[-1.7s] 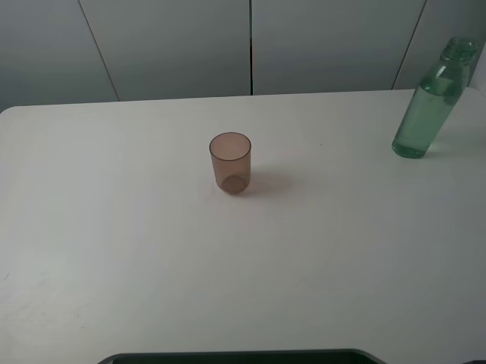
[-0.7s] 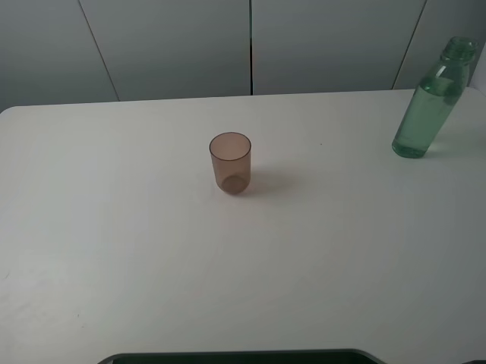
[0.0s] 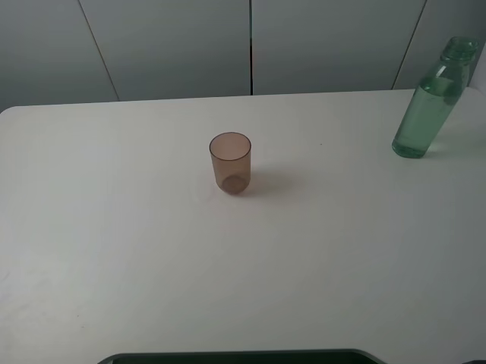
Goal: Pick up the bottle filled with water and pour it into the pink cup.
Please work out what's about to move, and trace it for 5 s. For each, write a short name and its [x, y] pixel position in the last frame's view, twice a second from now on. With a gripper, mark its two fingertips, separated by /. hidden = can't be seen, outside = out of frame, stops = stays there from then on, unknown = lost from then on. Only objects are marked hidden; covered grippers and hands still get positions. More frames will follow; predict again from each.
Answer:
green transparent water bottle: [433, 100] [433, 100] [433, 100] [433, 100] [433, 100] [433, 100] [433, 100] [433, 99] [435, 98] [436, 96] [418, 70]
black robot gripper: outside outside outside outside [443, 86]/[484, 85] [432, 87]/[479, 86] [417, 90]/[469, 88] [411, 92]/[462, 90] [414, 93]/[456, 91] [417, 94]/[451, 92] [398, 70]/[433, 68]

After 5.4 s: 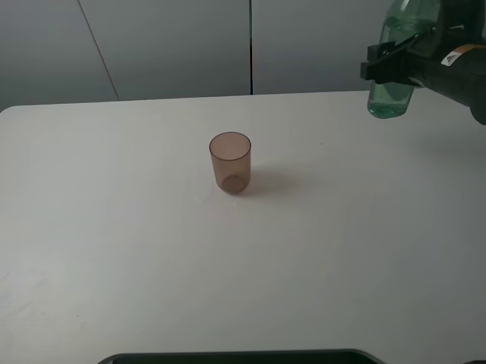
green transparent water bottle: [402, 45] [353, 54] [318, 68] [318, 81] [317, 88] [309, 87] [298, 85] [297, 91] [297, 89] [299, 89] [301, 89]
black robot gripper: [381, 48]/[418, 45] [335, 66]/[371, 51] [306, 85]/[334, 59] [307, 100]/[328, 69] [308, 108]/[323, 74] [303, 107]/[316, 71] [294, 105]/[305, 71] [295, 111]/[300, 77] [297, 109]/[297, 75] [299, 108]/[297, 74] [302, 107]/[297, 74]

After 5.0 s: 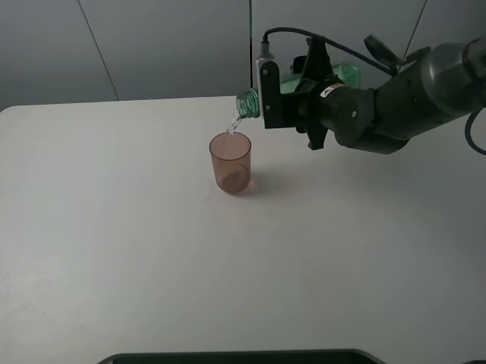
green transparent water bottle: [301, 89] [302, 89] [303, 89] [304, 89] [305, 89] [305, 88] [305, 81] [310, 57] [336, 57] [362, 58] [367, 67]
black robot gripper: [302, 107]/[297, 74] [304, 107]/[298, 73] [305, 106]/[299, 73] [306, 106]/[299, 73] [307, 106]/[299, 72] [307, 105]/[301, 72] [301, 98]/[309, 67] [297, 71]/[327, 50] [321, 67]/[353, 55] [345, 64]/[378, 60] [350, 69]/[383, 67]

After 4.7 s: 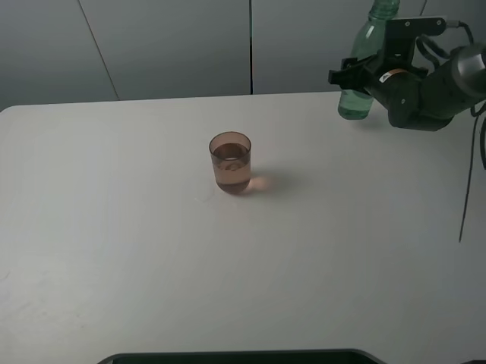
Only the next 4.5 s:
green transparent water bottle: [368, 58] [367, 74] stops
black robot gripper: [351, 62]/[384, 60] [350, 75]/[382, 73] [340, 73]/[393, 71] [388, 60]/[426, 59] [437, 48]/[460, 47] [475, 38]/[484, 38] outside outside outside outside

